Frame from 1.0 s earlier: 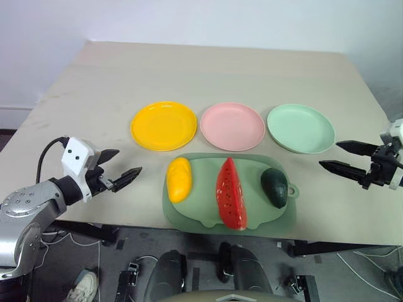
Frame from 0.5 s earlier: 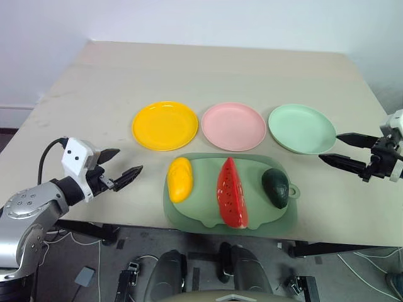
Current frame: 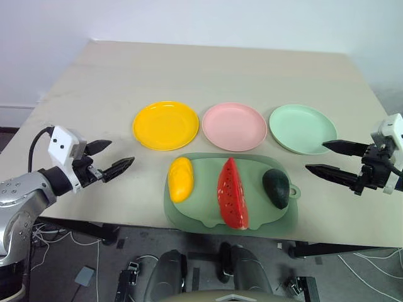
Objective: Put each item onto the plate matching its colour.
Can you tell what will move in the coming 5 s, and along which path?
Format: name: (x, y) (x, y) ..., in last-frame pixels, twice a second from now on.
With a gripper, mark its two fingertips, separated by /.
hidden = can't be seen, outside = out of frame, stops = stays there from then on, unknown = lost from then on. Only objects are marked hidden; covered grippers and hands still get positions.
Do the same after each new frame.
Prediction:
dark green avocado: (275, 187) (275, 187) (275, 187) (284, 168) (294, 143) (302, 126) (306, 127) (312, 129) (319, 130) (307, 133) hidden
red watermelon slice: (232, 194) (232, 194) (232, 194) (230, 194) (229, 194) (227, 194) (229, 195) (235, 199) (246, 185) (239, 122) (230, 116)
left gripper: (113, 142)/(135, 157) (115, 140)/(138, 156) (120, 142)/(142, 157) (121, 142)/(144, 157) (122, 142)/(144, 157) (123, 143)/(146, 159) (126, 143)/(148, 159) (128, 143)/(150, 159) (127, 145)/(149, 160) (128, 138)/(150, 155) (131, 139)/(153, 155)
right gripper: (322, 144)/(305, 166) (292, 165)/(272, 182) (280, 181)/(263, 194) (286, 160)/(271, 174) (296, 134)/(285, 146) (321, 105)/(302, 120) (274, 144)/(257, 160) (237, 179)/(221, 199) (240, 171)/(229, 186) (234, 110)/(227, 125) (227, 101)/(220, 112)

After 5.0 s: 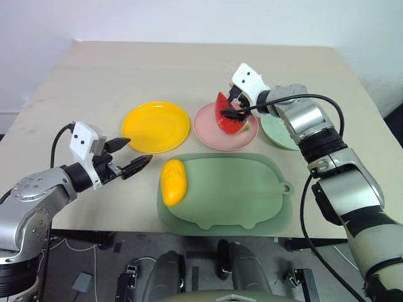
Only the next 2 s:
yellow mango: (174, 182) (175, 182) (177, 178) (169, 161) (152, 138)
left gripper: (131, 139)/(153, 155) (163, 153)/(184, 168) (174, 168)/(190, 182) (162, 159)/(178, 172) (145, 138)/(163, 150)
right gripper: (227, 101)/(220, 112) (237, 73)/(220, 99) (237, 72)/(219, 97) (241, 98)/(226, 123) (249, 148)/(241, 174)

